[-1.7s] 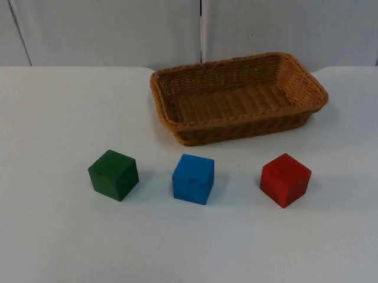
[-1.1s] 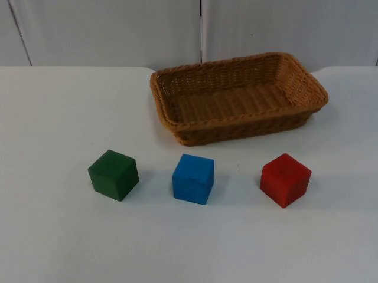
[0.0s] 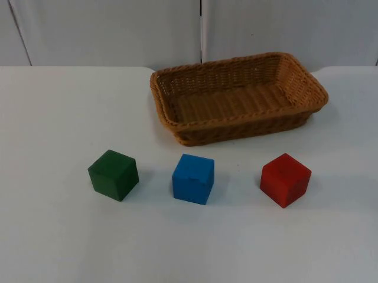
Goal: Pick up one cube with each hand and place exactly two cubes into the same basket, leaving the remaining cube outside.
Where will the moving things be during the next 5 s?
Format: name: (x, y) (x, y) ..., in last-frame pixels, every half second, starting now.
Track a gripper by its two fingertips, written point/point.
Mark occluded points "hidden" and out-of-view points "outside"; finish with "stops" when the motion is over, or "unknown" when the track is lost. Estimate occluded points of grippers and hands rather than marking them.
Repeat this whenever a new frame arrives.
robot's left gripper: outside outside outside outside outside/(4, 36) (8, 48)/(68, 47) (50, 73)/(102, 75) (66, 105)/(115, 111) (91, 125)/(136, 138) (90, 148)/(133, 162) (92, 165)/(133, 181)
robot's right gripper: outside outside outside outside outside outside outside (287, 126)/(335, 102) (277, 144)/(325, 121) (277, 165)/(322, 143) (261, 184)/(303, 163)

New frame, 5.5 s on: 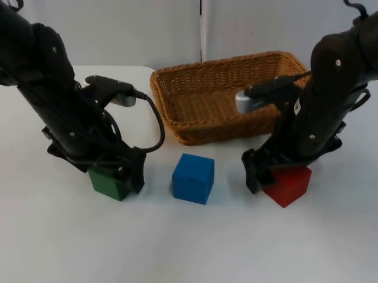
green cube: (114, 175) (111, 169) (109, 162) (100, 114) (88, 66) (87, 56) (101, 54) (118, 52) (159, 52) (184, 81) (198, 96)
red cube: (285, 180) (289, 170) (293, 159) (308, 116) (326, 76) (326, 64) (335, 49) (347, 32) (314, 51) (311, 77) (300, 83)
robot's left gripper: (94, 170)/(134, 186) (94, 173)/(134, 189) (102, 180)/(124, 188) (97, 127)/(122, 134) (82, 64)/(110, 72) (81, 64)/(109, 72) (89, 47)/(117, 53) (115, 60)/(141, 63) (161, 56)/(184, 56) (183, 86)/(204, 86) (191, 100)/(211, 100)
robot's right gripper: (253, 189)/(294, 169) (253, 195)/(294, 175) (262, 185)/(284, 175) (274, 128)/(299, 118) (292, 74)/(319, 65) (290, 71)/(318, 62) (304, 52)/(332, 46) (317, 31)/(346, 26) (278, 52)/(302, 48) (286, 76)/(309, 75) (278, 80)/(300, 79)

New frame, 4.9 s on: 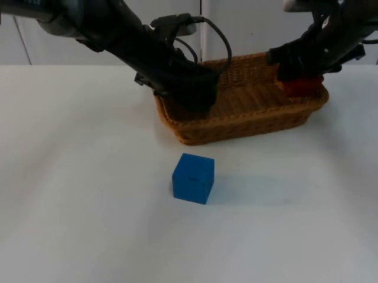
green cube: (198, 96) (198, 97) (199, 97) (209, 107) stops
red cube: (301, 81) (294, 93) (289, 93) (285, 93) stops
robot's left gripper: (191, 99)/(210, 100) (191, 101)/(211, 101) (191, 101)/(211, 101) (190, 92)/(227, 90) (190, 39)/(230, 37) (191, 22)/(233, 16) (191, 1)/outside outside outside outside outside
robot's right gripper: (280, 79)/(302, 78) (273, 91)/(295, 89) (271, 91)/(296, 89) (273, 69)/(301, 67) outside outside outside outside outside outside outside

